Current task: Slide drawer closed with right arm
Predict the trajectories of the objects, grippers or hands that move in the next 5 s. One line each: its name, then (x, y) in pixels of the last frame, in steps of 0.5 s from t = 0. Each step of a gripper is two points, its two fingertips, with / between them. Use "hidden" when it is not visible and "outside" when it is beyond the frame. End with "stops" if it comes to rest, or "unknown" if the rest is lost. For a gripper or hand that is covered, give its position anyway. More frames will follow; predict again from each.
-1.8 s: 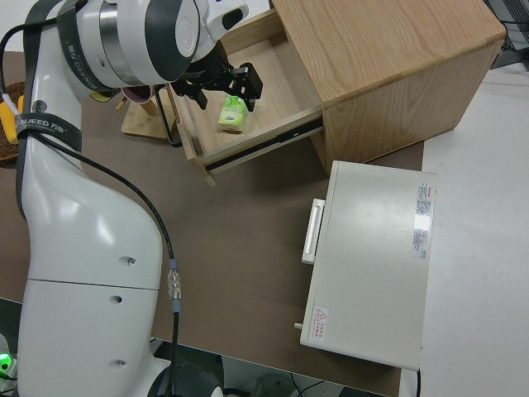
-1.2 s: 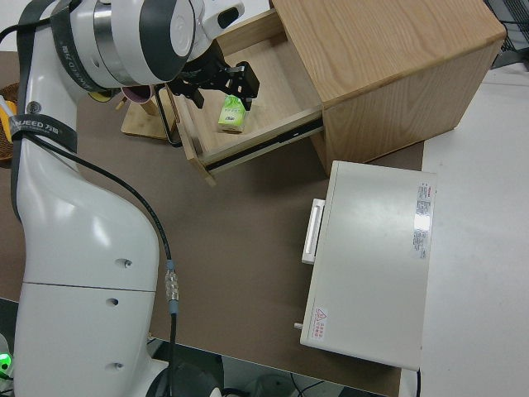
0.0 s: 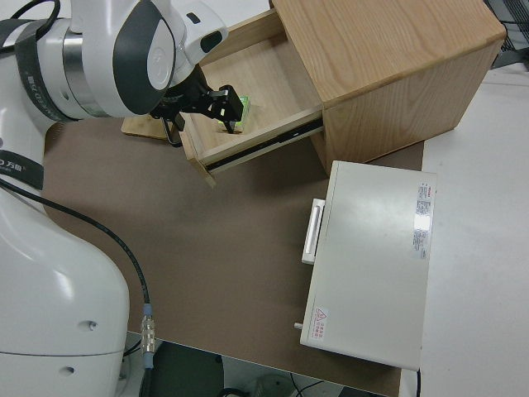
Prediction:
wooden drawer with black handle: (240, 97) (240, 97) (240, 97) (240, 97) (240, 97) (240, 97) (240, 97) (240, 97) (240, 97) (249, 93) (265, 86)
green tissue pack: (234, 113) (234, 113) (234, 113) (234, 113) (234, 113) (234, 113) (234, 113) (234, 113) (234, 113) (244, 109) (261, 102)
black robot gripper: (182, 130)/(231, 132) (195, 132)/(220, 134) (201, 134)/(205, 135) (165, 134)/(168, 134) (132, 134)/(135, 135) (123, 143)/(128, 141) (126, 146)/(131, 142) (138, 142)/(143, 139) (151, 139)/(155, 136) (167, 135)/(172, 131) (186, 129)/(191, 125)

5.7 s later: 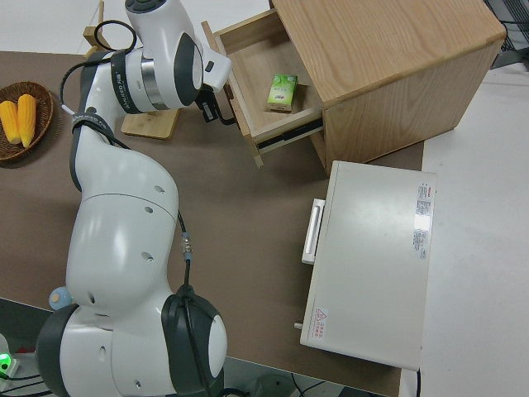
wooden drawer with black handle: (287, 77) (304, 70) (321, 63) (337, 56) (345, 53) (353, 50) stops
black robot gripper: (211, 121)/(216, 117) (230, 118)/(235, 115) (250, 116)/(255, 112) (268, 113)/(273, 110) (276, 110)/(281, 107) (283, 107)/(288, 104) (285, 106)/(290, 103) (266, 106)/(271, 102) (242, 106)/(247, 103) (237, 111)/(242, 110) (232, 116)/(236, 117)

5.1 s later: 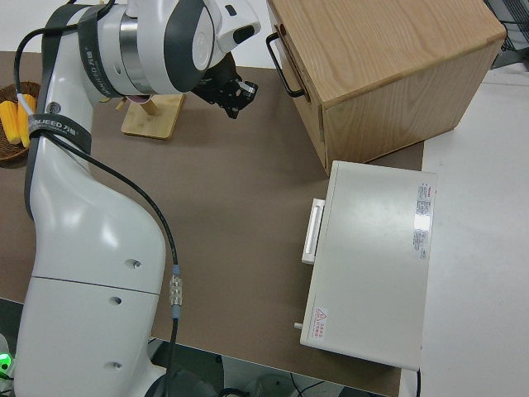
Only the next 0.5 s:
black robot gripper: (231, 117)/(236, 117) (214, 114)/(237, 117)

